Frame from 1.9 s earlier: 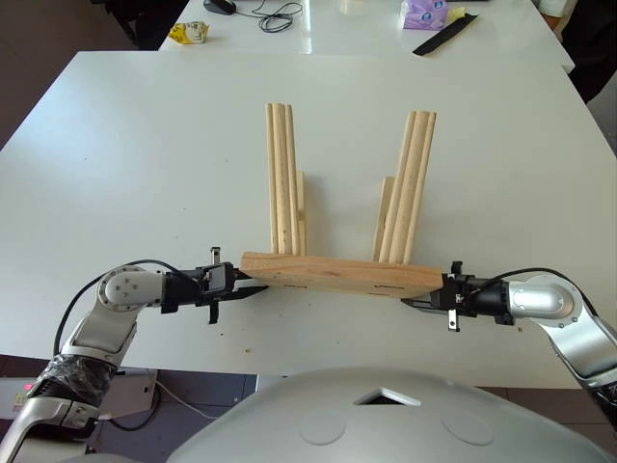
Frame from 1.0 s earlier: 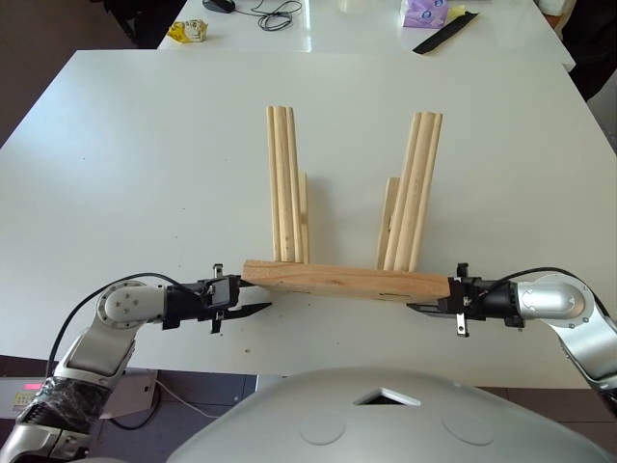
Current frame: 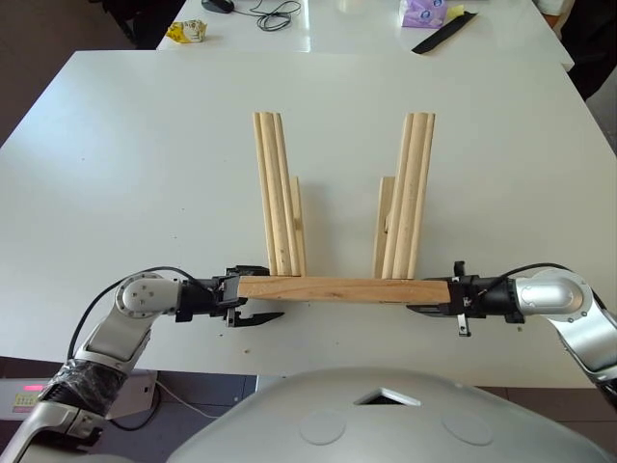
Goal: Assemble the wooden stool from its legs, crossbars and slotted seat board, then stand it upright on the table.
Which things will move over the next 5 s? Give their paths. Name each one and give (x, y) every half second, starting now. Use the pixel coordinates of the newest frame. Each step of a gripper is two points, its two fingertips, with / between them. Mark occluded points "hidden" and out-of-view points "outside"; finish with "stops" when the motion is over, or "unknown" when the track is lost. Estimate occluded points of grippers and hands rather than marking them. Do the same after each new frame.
wooden stool: (342, 231) (340, 234) (349, 237) (372, 241) (381, 246) (364, 251) (353, 248) (358, 253) (352, 250) (353, 237) (364, 228)
left gripper: (285, 313)/(280, 274) (283, 312)/(278, 287) (281, 315)/(276, 298) (279, 325)/(273, 305) (259, 330)/(252, 308) (224, 326)/(218, 307) (225, 321)/(219, 307) (259, 331)/(246, 310) (283, 346)/(263, 317) (290, 338)/(270, 307) (292, 317)/(275, 288)
right gripper: (405, 307)/(408, 293) (404, 309)/(407, 296) (423, 315)/(426, 299) (470, 325)/(472, 304) (511, 344)/(512, 319) (516, 362)/(514, 337) (493, 346)/(489, 323) (474, 338)/(474, 302) (455, 329)/(449, 289) (445, 309)/(440, 272) (438, 288)/(443, 253)

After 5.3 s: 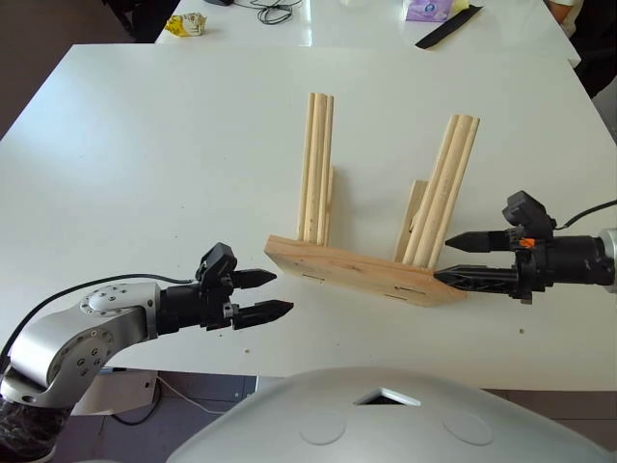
wooden stool: (370, 222) (378, 224) (387, 226) (391, 227) (391, 227) (389, 226) (383, 222) (376, 219) (375, 215) (374, 225) (371, 244)
left gripper: (294, 305)/(278, 276) (291, 303)/(277, 270) (289, 302)/(276, 263) (293, 300)/(282, 262) (306, 299)/(296, 267) (316, 298)/(307, 271) (312, 296)/(304, 272) (307, 295)/(301, 274) (297, 297)/(292, 275) (268, 317)/(264, 293) (229, 350)/(224, 321)
right gripper: (433, 275)/(444, 242) (462, 255)/(464, 222) (491, 234)/(484, 201) (496, 240)/(487, 203) (462, 287)/(462, 239) (435, 322)/(441, 269) (431, 310)/(437, 272) (427, 298)/(434, 275) (434, 297)/(441, 277) (465, 310)/(469, 288) (509, 331)/(509, 306)

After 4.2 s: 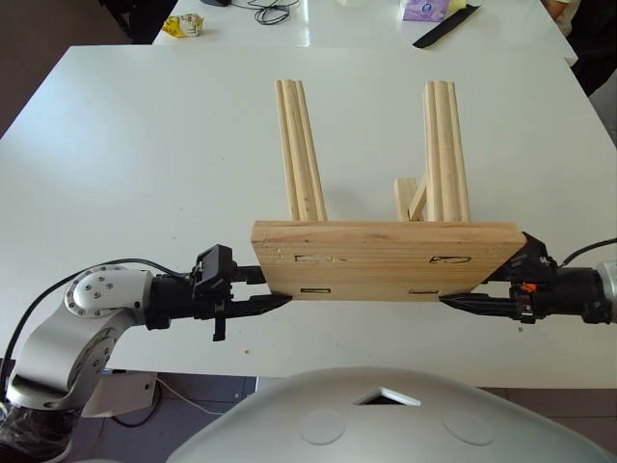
wooden stool: (375, 214) (373, 233) (371, 251) (358, 266) (338, 242) (327, 241) (345, 201) (355, 180) (355, 180) (351, 174) (349, 141)
left gripper: (292, 298)/(288, 276) (252, 330)/(248, 304) (213, 363)/(208, 332) (199, 362)/(193, 337) (210, 310)/(205, 323) (218, 315)/(214, 325) (234, 216)/(238, 240) (210, 155)/(232, 184) (220, 223)/(219, 234) (269, 285)/(259, 266) (308, 287)/(293, 253)
right gripper: (439, 298)/(444, 278) (482, 318)/(485, 296) (526, 339)/(525, 313) (516, 344)/(517, 321) (468, 279)/(470, 279) (447, 230)/(452, 238) (441, 203)/(448, 214) (456, 168)/(455, 192) (486, 208)/(492, 217) (432, 273)/(438, 259) (385, 272)/(388, 253)

